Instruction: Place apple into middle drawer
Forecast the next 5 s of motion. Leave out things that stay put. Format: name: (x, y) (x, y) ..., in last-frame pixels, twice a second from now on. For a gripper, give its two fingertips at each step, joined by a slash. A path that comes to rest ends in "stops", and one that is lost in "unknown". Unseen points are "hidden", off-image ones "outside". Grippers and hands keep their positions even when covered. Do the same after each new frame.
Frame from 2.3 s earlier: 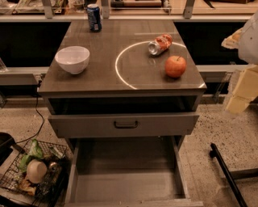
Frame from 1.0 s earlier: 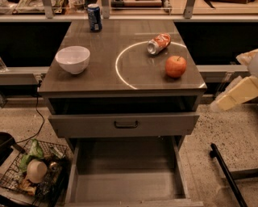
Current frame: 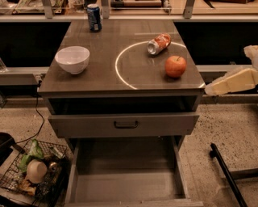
robot gripper: (206, 90)/(245, 49) (199, 82)/(239, 45) (194, 78)/(232, 45) (190, 77)/(224, 46) (186, 76)/(217, 48) (180, 77)/(207, 52) (174, 79)/(199, 55) (170, 81)/(193, 56) (165, 78)/(183, 57) (165, 74)/(178, 59) (164, 73)/(175, 59)

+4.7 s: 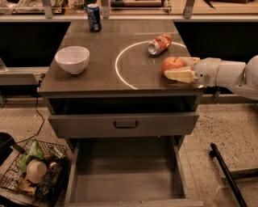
red apple: (173, 68) (171, 68) (171, 63) (187, 70) (194, 86) (197, 107) (200, 127) (184, 150) (164, 169) (147, 172) (138, 172)
robot gripper: (165, 73)/(176, 59) (163, 73)/(174, 59) (164, 71)/(175, 54) (181, 80)/(188, 58) (189, 97)/(194, 72) (194, 119)/(196, 92) (198, 141)/(197, 113) (182, 164)/(182, 135) (161, 183)/(162, 154) (144, 185)/(145, 158) (135, 185)/(137, 159)

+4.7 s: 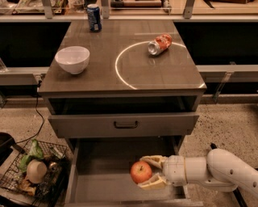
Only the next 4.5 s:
red apple: (141, 173) (136, 172) (126, 172) (114, 172) (107, 173) (103, 174) (99, 175) (94, 179) stops
robot gripper: (138, 186)/(140, 159) (133, 185)/(135, 159) (123, 184)/(126, 160) (111, 183)/(113, 161) (104, 184)/(106, 162) (100, 184)/(102, 163) (96, 185)/(98, 165) (92, 188)/(93, 168) (90, 189)/(92, 169) (90, 189)/(91, 169)

